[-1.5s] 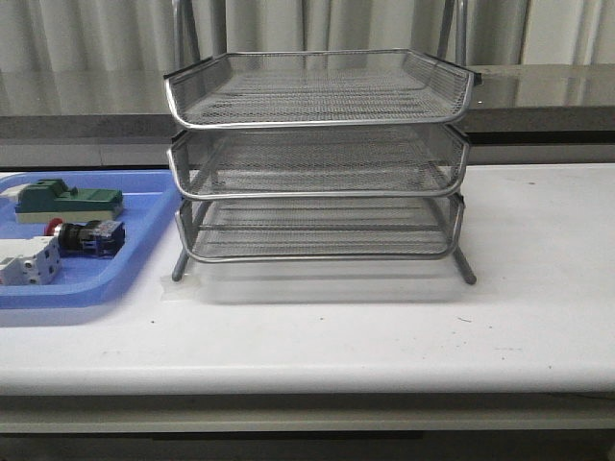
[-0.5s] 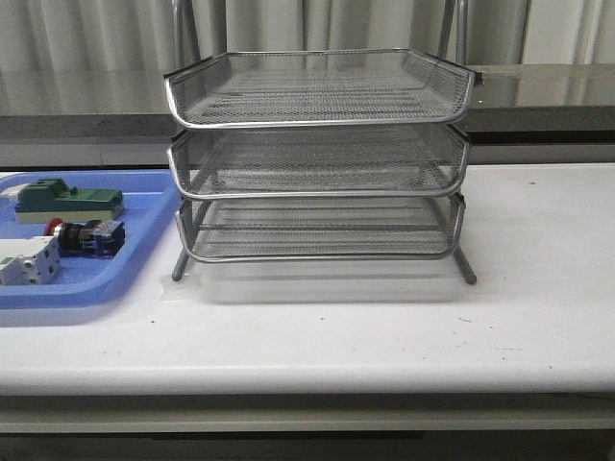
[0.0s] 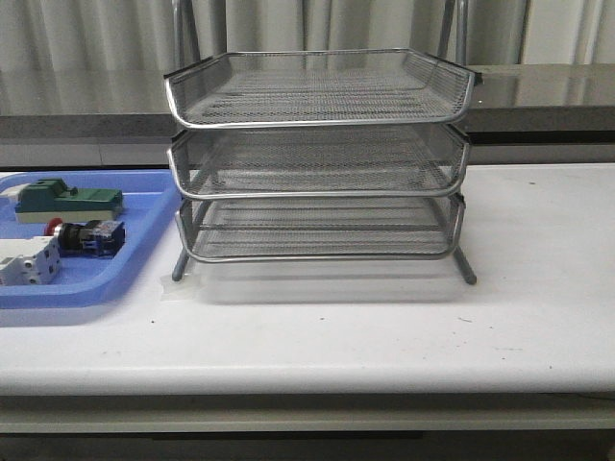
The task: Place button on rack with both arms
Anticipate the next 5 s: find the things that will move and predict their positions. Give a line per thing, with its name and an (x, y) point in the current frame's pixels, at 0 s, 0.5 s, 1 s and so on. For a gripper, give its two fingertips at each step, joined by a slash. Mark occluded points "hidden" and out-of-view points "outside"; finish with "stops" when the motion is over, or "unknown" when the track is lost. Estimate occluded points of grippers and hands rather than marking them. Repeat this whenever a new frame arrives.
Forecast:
middle silver mesh tray: (319, 162) (319, 162) (319, 162) (319, 162) (319, 162) (319, 165) (320, 182) (323, 201) stops
robot's right gripper: outside outside (560, 146)/(612, 186) (466, 167)/(499, 205) (415, 178)/(442, 213) (424, 188)/(434, 202) (446, 248)/(457, 263) (472, 282)/(486, 300) (483, 250)/(529, 300) (555, 188)/(613, 231) outside

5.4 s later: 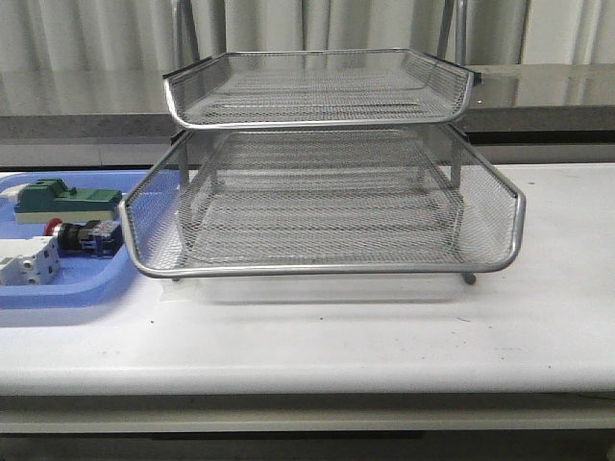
robot's left gripper: outside outside outside outside outside outside outside outside outside outside/(25, 80) (78, 154)/(85, 184)

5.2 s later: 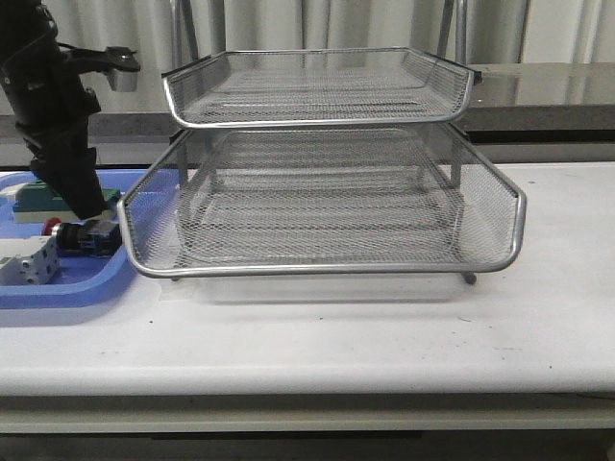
red-capped push button switch: (86, 237) (86, 237) (85, 237) (84, 220) (76, 140) (45, 62) (86, 32) (224, 92) (300, 182) (307, 213) (308, 215)
robot's left gripper: (87, 183)/(92, 212) (91, 216)/(95, 246) (95, 233)/(98, 262) (99, 229)/(101, 244) (88, 141)/(94, 154) (43, 56)/(53, 68) (72, 2)/(80, 14) (270, 96)/(278, 112) (327, 179)/(339, 198) (323, 184)/(344, 219) (259, 85)/(284, 104)

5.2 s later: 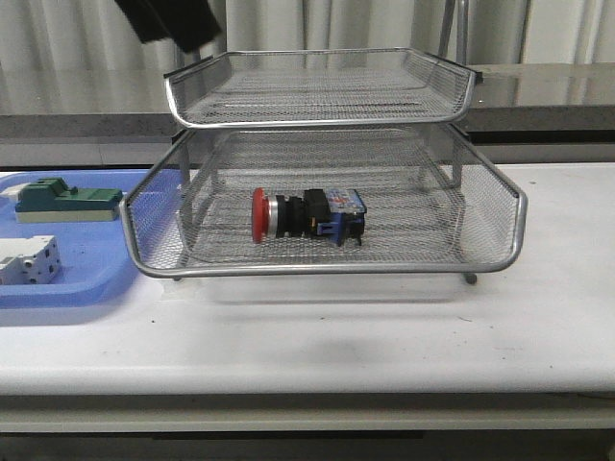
middle silver mesh tray: (323, 203) (323, 203) (323, 203) (323, 203) (323, 203) (323, 203) (323, 203) (323, 203) (323, 203) (323, 203) (321, 189)
red-capped push button switch: (308, 216) (308, 216) (308, 216) (308, 216) (308, 216) (308, 216) (308, 216) (308, 216) (308, 216) (308, 216) (309, 200)
robot's left gripper: (170, 25)/(198, 36) outside outside outside outside outside outside outside stops
robot's right gripper: outside outside outside outside outside outside outside outside (448, 272)/(448, 272) (367, 350)/(367, 350) (332, 300)/(332, 300)

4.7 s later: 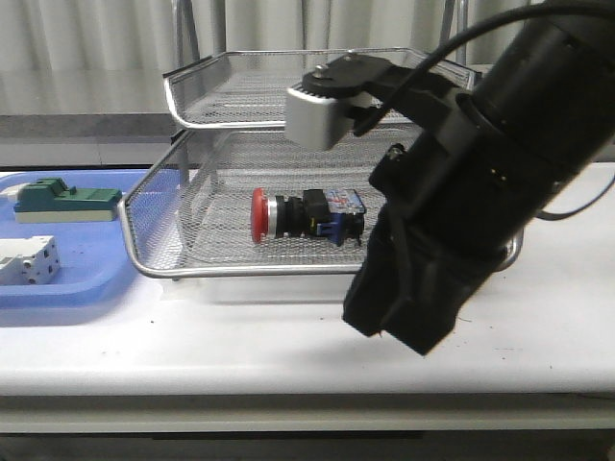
middle silver mesh tray: (323, 203) (320, 179) (319, 170) stops
red-capped push button switch: (308, 216) (309, 187) (308, 177) stops
robot's right gripper: (352, 326)/(352, 326) (337, 269)/(337, 269) (347, 253)/(347, 253) (437, 143)/(437, 143) outside outside outside outside outside outside outside

